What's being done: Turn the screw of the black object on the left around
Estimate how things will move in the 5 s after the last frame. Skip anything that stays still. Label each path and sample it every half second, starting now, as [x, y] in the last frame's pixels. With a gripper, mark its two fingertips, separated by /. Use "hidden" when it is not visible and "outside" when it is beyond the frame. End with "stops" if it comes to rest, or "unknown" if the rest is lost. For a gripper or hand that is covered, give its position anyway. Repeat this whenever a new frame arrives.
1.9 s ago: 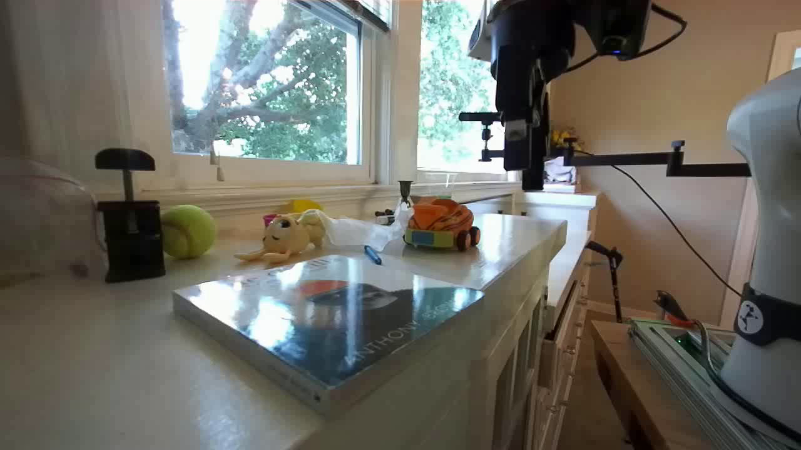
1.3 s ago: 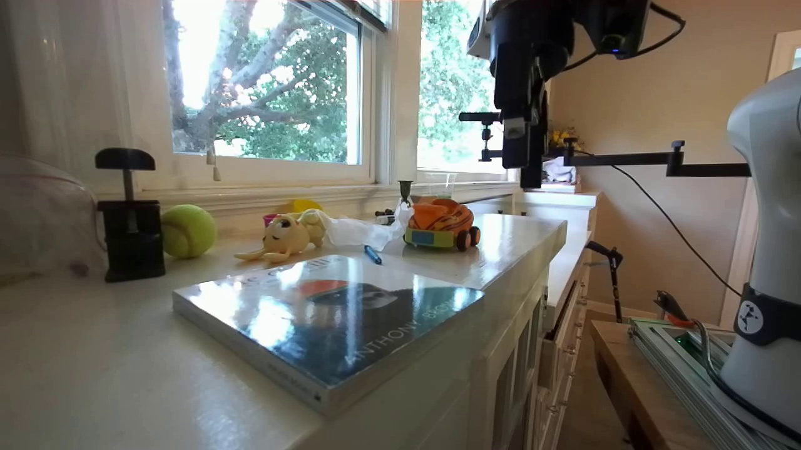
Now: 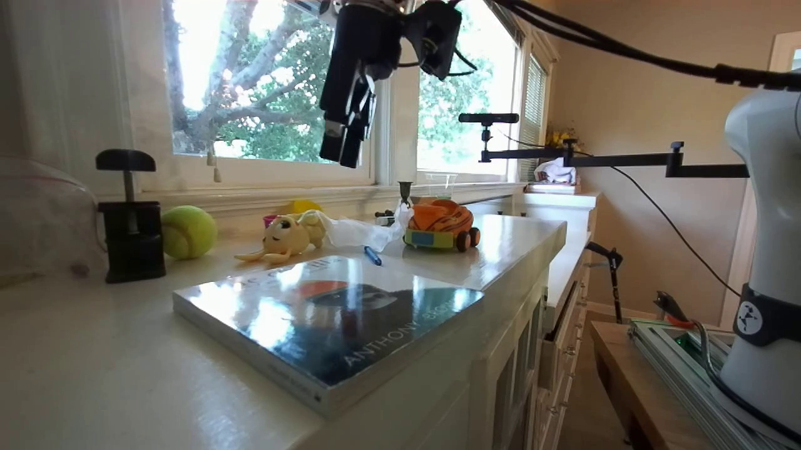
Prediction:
gripper: [349, 167]/[333, 162] [278, 172]/[253, 167] [227, 173]/[194, 167] [194, 160]/[157, 149] [168, 173]/[128, 165] [152, 176]/[109, 169] [145, 174]/[121, 170] [148, 175]/[130, 172] [145, 175]/[117, 173] [144, 174]/[106, 172] [143, 173]/[102, 172]

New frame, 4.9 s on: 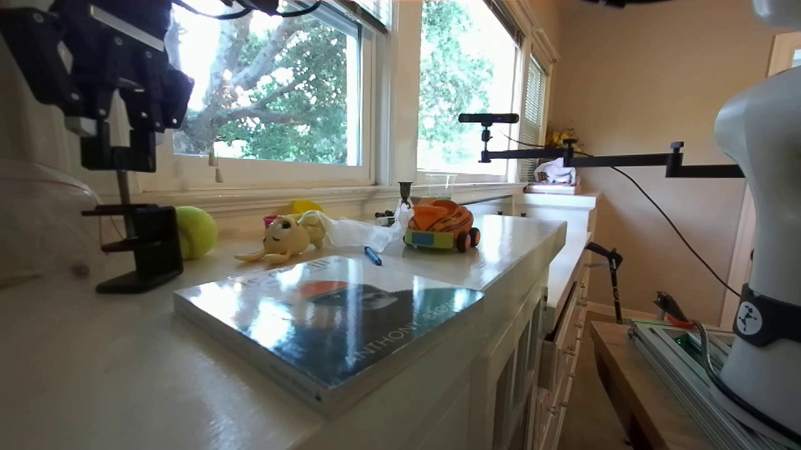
black screw clamp: [134, 226] [138, 226] [141, 226] [146, 224] [147, 226] [149, 226] [152, 226] [155, 225] stops
gripper: [143, 173]/[102, 172] [148, 173]/[107, 172] [151, 173]/[110, 172] [160, 172]/[113, 171] [162, 174]/[110, 173] [164, 175]/[114, 174] [165, 175]/[119, 173] [160, 175]/[126, 172] [157, 175]/[129, 171] [156, 175]/[139, 171] [152, 175]/[143, 171]

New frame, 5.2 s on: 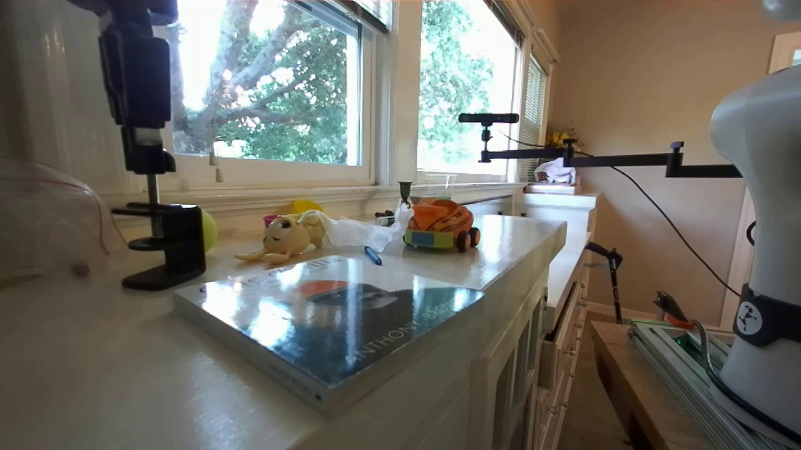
black screw clamp: [160, 224] [157, 223] [128, 219] [129, 215] [145, 223] [156, 230] [154, 230] stops
gripper: [151, 175]/[143, 170] [149, 175]/[142, 170] [115, 161]/[106, 156] [120, 157]/[111, 153] [136, 166]/[126, 162] [153, 174]/[138, 169] [160, 160]/[131, 154] [261, 107]/[177, 124] [335, 51]/[230, 63] [375, 58]/[271, 53] [380, 73]/[285, 51]

